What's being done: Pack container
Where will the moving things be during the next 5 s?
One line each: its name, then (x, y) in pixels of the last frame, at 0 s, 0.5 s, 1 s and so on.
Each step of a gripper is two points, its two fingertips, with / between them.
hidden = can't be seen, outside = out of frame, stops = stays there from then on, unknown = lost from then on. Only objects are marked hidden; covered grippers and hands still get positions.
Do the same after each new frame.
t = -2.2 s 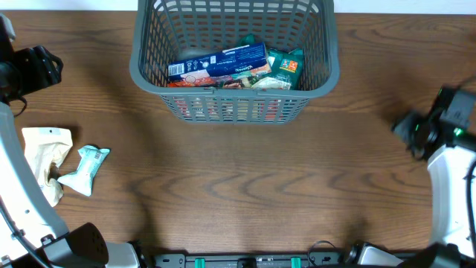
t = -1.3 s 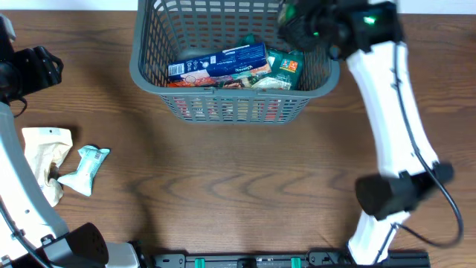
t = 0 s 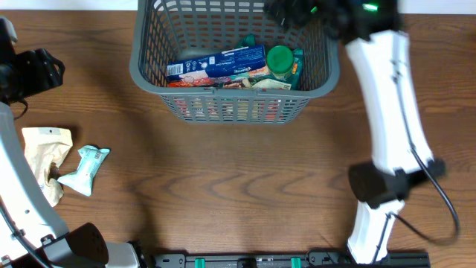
small light teal packet: (86, 170) (86, 170) hidden (86, 170) (86, 170) (86, 170) (94, 169) (111, 115) (128, 47) (176, 23) (193, 58)
robot's left gripper: (15, 83)/(53, 71) (32, 129)/(68, 118) (89, 165)/(128, 165) (81, 163)/(121, 174) (64, 161)/(103, 170) (70, 164)/(105, 171) (92, 165)/(100, 166) (84, 130)/(86, 129) (104, 31)/(105, 31) outside (191, 48)/(192, 49)
robot's right gripper: outside outside (443, 18)/outside (433, 23)/(471, 45) (433, 24)/(472, 44) (433, 24)/(472, 44) (433, 25)/(473, 45) (432, 28)/(472, 47) (428, 34)/(468, 53) (425, 38)/(465, 57) (425, 38)/(465, 57)

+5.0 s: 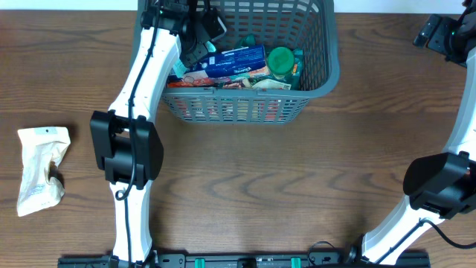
cream white pouch: (42, 170) (42, 170) hidden hidden (42, 170) (42, 170) (42, 170) (42, 169) (56, 149) (79, 63) (169, 31)
robot's left gripper: (191, 48)/(192, 49) (179, 34)/(197, 60) (54, 23)/(109, 50) outside/(1, 114) (3, 178)/(48, 162) (27, 180)/(67, 171) (28, 175)/(66, 167) (36, 177)/(53, 173) (60, 161)/(61, 160) (65, 62)/(66, 62) outside
robot's right gripper: (425, 38)/(465, 57) (425, 39)/(465, 57) (425, 38)/(466, 56) (425, 38)/(466, 55) (425, 38)/(466, 55) (424, 40)/(465, 57) (421, 45)/(462, 62) stops

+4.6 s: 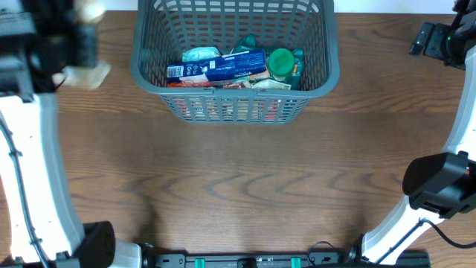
cream white pouch: (84, 42) (190, 28) (218, 43) (216, 54) (208, 57) stops
robot's left gripper: (82, 34)/(83, 34) (198, 2)/(199, 3) (215, 52)/(217, 55) (203, 45)/(217, 73) (113, 7)/(157, 31) (48, 34)/(102, 40) (82, 89)/(131, 94) (99, 140)/(145, 147) (97, 146)/(144, 151) stops
robot's right gripper: (419, 47)/(462, 60) (419, 47)/(462, 60) (418, 50)/(461, 63) (419, 49)/(461, 62) outside (390, 23)/(436, 25) (393, 81)/(438, 89) (363, 128)/(404, 136) (329, 156)/(366, 155) (329, 156)/(367, 156) (335, 153)/(375, 152)

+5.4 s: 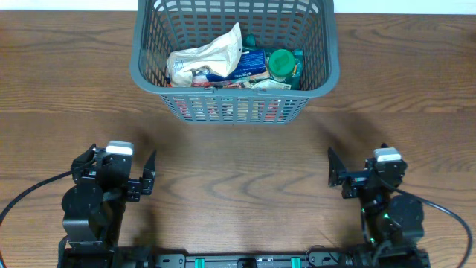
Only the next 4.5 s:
robot's left gripper: (97, 146)/(144, 152) (97, 146)/(144, 152) (97, 146)/(144, 152) (97, 146)/(144, 152) (98, 148)/(144, 153) (104, 134)/(154, 141) (108, 148)/(151, 148) (115, 150)/(158, 152) stops
robot's right gripper: (336, 149)/(378, 146) (337, 146)/(379, 146) (328, 152)/(369, 147) stops

